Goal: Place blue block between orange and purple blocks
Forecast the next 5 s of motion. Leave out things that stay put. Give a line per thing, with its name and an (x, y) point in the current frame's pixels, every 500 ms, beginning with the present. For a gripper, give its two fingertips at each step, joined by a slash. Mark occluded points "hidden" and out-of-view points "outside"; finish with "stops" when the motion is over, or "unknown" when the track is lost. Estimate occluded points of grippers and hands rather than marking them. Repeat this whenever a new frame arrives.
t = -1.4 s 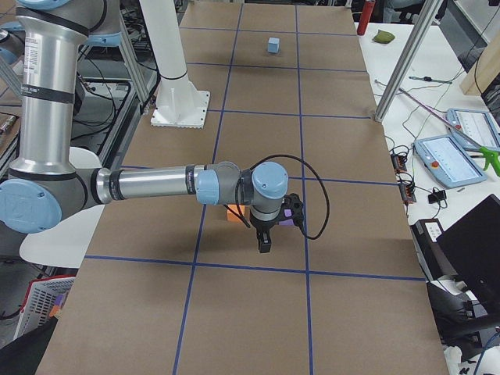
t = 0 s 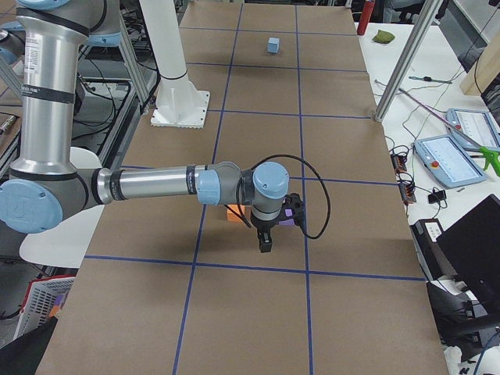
light blue block: (273, 45) (273, 45) (273, 45) (273, 45) (273, 45) (273, 45) (274, 46) (274, 50) (268, 70) (265, 93) (263, 115)
robot's left gripper: outside (271, 12)/(267, 19) (274, 30)/(269, 38) (272, 35)/(268, 43) (273, 38)/(269, 46) (272, 43)/(269, 51) (273, 47)/(271, 54) (274, 53)/(273, 58) (265, 79)/(266, 84) (266, 109)/(267, 116) (262, 124)/(263, 131)
robot's right gripper: (259, 221)/(263, 247) (258, 221)/(262, 247) (257, 221)/(262, 247) (257, 221)/(261, 247) (257, 221)/(261, 247) (257, 221)/(261, 247) (257, 219)/(261, 246) (257, 217)/(261, 243) (258, 211)/(261, 237) (259, 206)/(263, 232) (261, 200)/(265, 225)

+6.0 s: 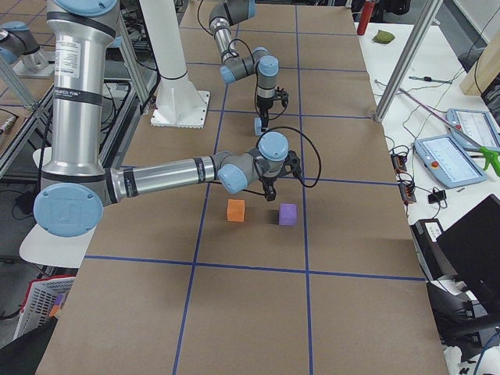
light blue block: (262, 127) (262, 127) (262, 127) (262, 127) (262, 127) (262, 127) (263, 127) (265, 129) (265, 153) (264, 192) (264, 199)
robot's left gripper: (261, 122)/(262, 133) (269, 108)/(271, 118) (272, 85)/(274, 93) (271, 77)/(271, 85) stops
robot's right gripper: (261, 175)/(267, 197) (269, 154)/(271, 174) (267, 131)/(267, 149) (259, 117)/(258, 133) (261, 117)/(260, 132) (263, 118)/(263, 133) (263, 120)/(264, 133) (263, 122)/(264, 133) (273, 143)/(273, 154) (267, 184)/(267, 197) (261, 200)/(260, 213)

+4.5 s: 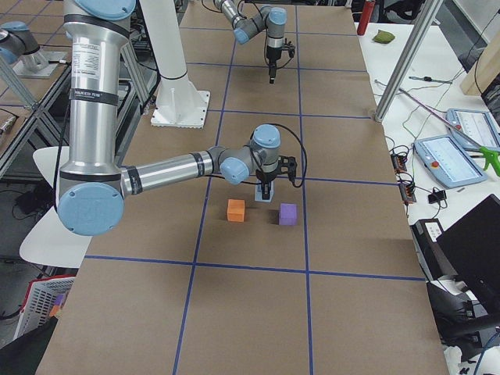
light blue block: (264, 192) (264, 199) (264, 205) (264, 212) stops
robot's left gripper: (270, 78)/(270, 86) (270, 78)/(270, 85) (269, 78)/(270, 85) (270, 78)/(270, 85) (269, 78)/(270, 86) (270, 78)/(270, 86) (270, 78)/(271, 85) (270, 78)/(271, 85) (272, 72)/(273, 79) (277, 40)/(275, 47) (279, 9)/(275, 16)
robot's right gripper: (267, 185)/(267, 197) (261, 201)/(260, 214) (262, 205)/(261, 218) (267, 205)/(266, 218) (267, 205)/(266, 217) (266, 204)/(266, 219) (267, 202)/(267, 222) (264, 196)/(265, 216) (268, 193)/(267, 216) (274, 199)/(273, 223) (275, 212)/(277, 238)

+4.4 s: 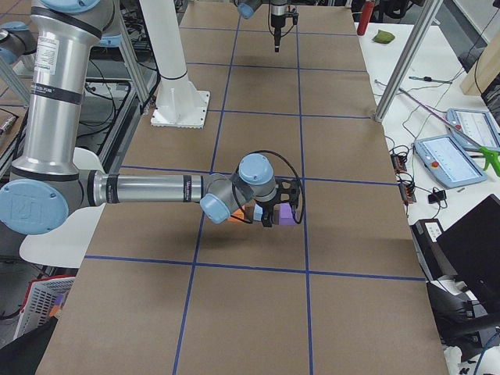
robot's left gripper: (276, 49)/(276, 56) (278, 16)/(275, 23) outside/(274, 4) outside outside outside outside outside outside/(273, 1) stops
robot's right gripper: (273, 197)/(271, 221) (275, 209)/(275, 235) (279, 215)/(281, 241) (278, 208)/(282, 234) (277, 204)/(280, 229) (273, 212)/(278, 238) (268, 213)/(273, 239) (268, 213)/(273, 239) (270, 210)/(275, 235) (269, 215)/(273, 241) (270, 207)/(274, 233)

